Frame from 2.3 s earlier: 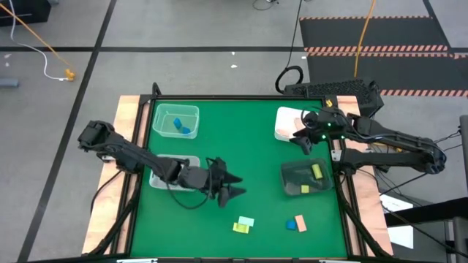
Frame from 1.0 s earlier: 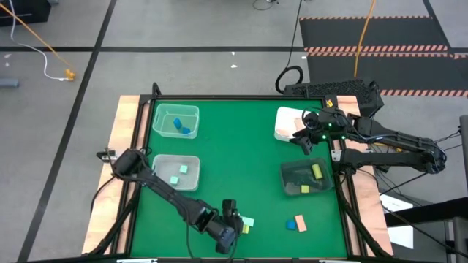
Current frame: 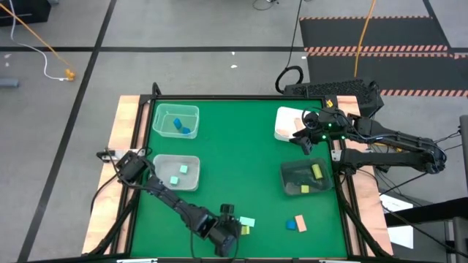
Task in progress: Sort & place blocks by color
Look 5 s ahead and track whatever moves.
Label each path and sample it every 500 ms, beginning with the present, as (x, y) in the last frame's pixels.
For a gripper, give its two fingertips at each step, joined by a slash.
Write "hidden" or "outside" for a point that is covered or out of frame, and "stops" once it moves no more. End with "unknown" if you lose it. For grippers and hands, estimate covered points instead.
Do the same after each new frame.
yellow arch block: (242, 229) (248, 223) (254, 216) (260, 203) (265, 186) (270, 169) (272, 164) (273, 162) (275, 160) (275, 151) (273, 144)
robot's left gripper: (237, 227)/(236, 236) (239, 226)/(239, 234) (248, 222)/(247, 230) (261, 196)/(262, 204) (267, 174)/(270, 182) (266, 165)/(270, 172) (266, 165)/(270, 172) (268, 165)/(273, 172) (270, 161)/(275, 167) (271, 152)/(276, 158) (267, 144)/(272, 149)
robot's right gripper: (289, 140)/(292, 136) (289, 140)/(292, 136) (289, 140)/(292, 136) (289, 140)/(292, 136) (279, 126)/(280, 122) (285, 135)/(280, 135) (296, 138)/(289, 138) (292, 153)/(288, 154) (295, 158)/(293, 156) (289, 150)/(289, 149) (290, 147)/(285, 147)

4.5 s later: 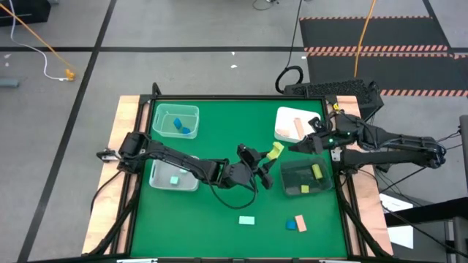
yellow arch block: (275, 151) (273, 144) (271, 136) (268, 130) (269, 133) (270, 135) (270, 134) (270, 134) (272, 137) (281, 153) (295, 173)
robot's left gripper: (271, 152)/(276, 158) (267, 144)/(272, 149) (266, 138)/(273, 143) (264, 133)/(271, 138) (265, 135)/(271, 140) (266, 138)/(272, 142) (266, 138)/(272, 142) (266, 138)/(272, 143) (265, 140)/(273, 145) (267, 152)/(277, 161) (260, 159)/(270, 168)
robot's right gripper: (289, 150)/(289, 149) (290, 147)/(285, 147) (279, 139)/(278, 138) (271, 136)/(271, 135) (268, 134)/(268, 132) (267, 135)/(267, 134) (268, 134)/(267, 133) (267, 135)/(267, 134) (267, 135)/(267, 135) (276, 142)/(277, 142) (296, 182)/(296, 182)

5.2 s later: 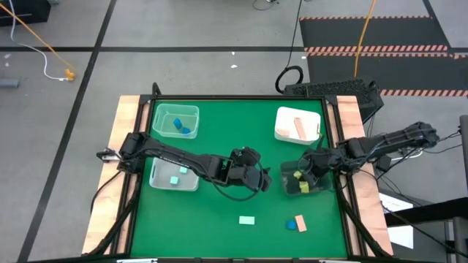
yellow arch block: (301, 180) (287, 185) stops
pink rectangular block: (301, 223) (301, 223) (301, 223) (301, 223) (301, 223) (301, 223) (301, 223) (300, 223) (298, 224) (289, 213) (284, 161)
robot's left gripper: (260, 159)/(270, 168) (260, 159)/(270, 167) (257, 161)/(267, 170) (252, 165)/(262, 174) (248, 167)/(258, 177) (243, 167)/(253, 178) (243, 171)/(252, 181) stops
robot's right gripper: (299, 181)/(300, 180) (298, 184)/(300, 180) (289, 179)/(286, 176) (292, 187)/(292, 181) (313, 225)/(312, 216) (306, 237)/(311, 231) (299, 229)/(306, 225) (296, 227)/(303, 224) (297, 228)/(301, 225) (289, 219)/(291, 216) (281, 167)/(284, 163)

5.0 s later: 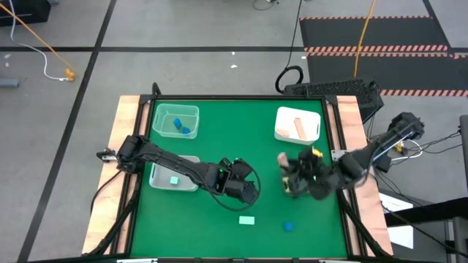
pink rectangular block: (284, 161) (292, 126) (294, 126) (292, 127) stops
robot's left gripper: (244, 172)/(253, 182) (254, 174)/(264, 183) (263, 166)/(273, 174) (265, 164)/(276, 171) (265, 164)/(276, 171) (261, 178)/(269, 188) (247, 204)/(250, 219) (248, 211)/(251, 225) (247, 212)/(250, 226) (245, 215)/(246, 229) (245, 218)/(246, 224)
robot's right gripper: (281, 167)/(284, 163) (302, 125)/(307, 123) (299, 120)/(304, 117) (297, 122)/(302, 120) (293, 124)/(301, 122) (287, 128)/(294, 124) (283, 133)/(285, 128) (279, 146)/(280, 140) stops

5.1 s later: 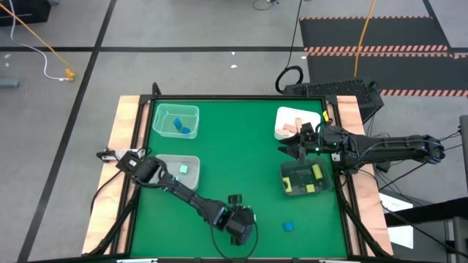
mint rectangular block: (248, 218) (254, 198) (246, 167) (203, 152) hidden hidden hidden hidden hidden hidden hidden
robot's left gripper: (246, 216)/(246, 223) (251, 196)/(252, 203) (242, 167)/(247, 173) (198, 152)/(204, 156) (179, 166)/(185, 169) (182, 176)/(189, 179) (184, 177)/(193, 180) (203, 169)/(213, 172) (207, 165)/(216, 170) stops
robot's right gripper: (278, 148)/(279, 142) (278, 148)/(279, 142) (278, 148)/(279, 143) (276, 149)/(277, 144) (273, 148)/(274, 143) (273, 149)/(272, 142) (270, 164)/(271, 155) (276, 188)/(275, 177) (283, 209)/(280, 197) (292, 235)/(295, 225) (292, 232)/(290, 220)

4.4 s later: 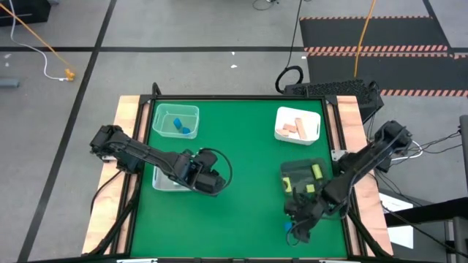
blue cube: (288, 226) (288, 226) (288, 226) hidden hidden (271, 182) (264, 170) (264, 172) (260, 174) (255, 175) (253, 174)
robot's left gripper: (207, 165)/(215, 171) (208, 163)/(215, 170) (207, 166)/(215, 174) (207, 166)/(215, 173) (222, 176)/(229, 183) (253, 180)/(257, 190) (259, 171)/(264, 178) (255, 169)/(261, 175) (257, 168)/(263, 174) (255, 169)/(261, 175) (256, 172)/(259, 174)
robot's right gripper: (290, 232)/(291, 221) (293, 234)/(292, 222) (291, 232)/(287, 220) (288, 233)/(285, 222) (291, 232)/(288, 226) (273, 195)/(273, 188) (261, 169)/(263, 162) (262, 176)/(263, 170) (255, 177)/(256, 170) (252, 178)/(254, 171) (252, 181)/(254, 171)

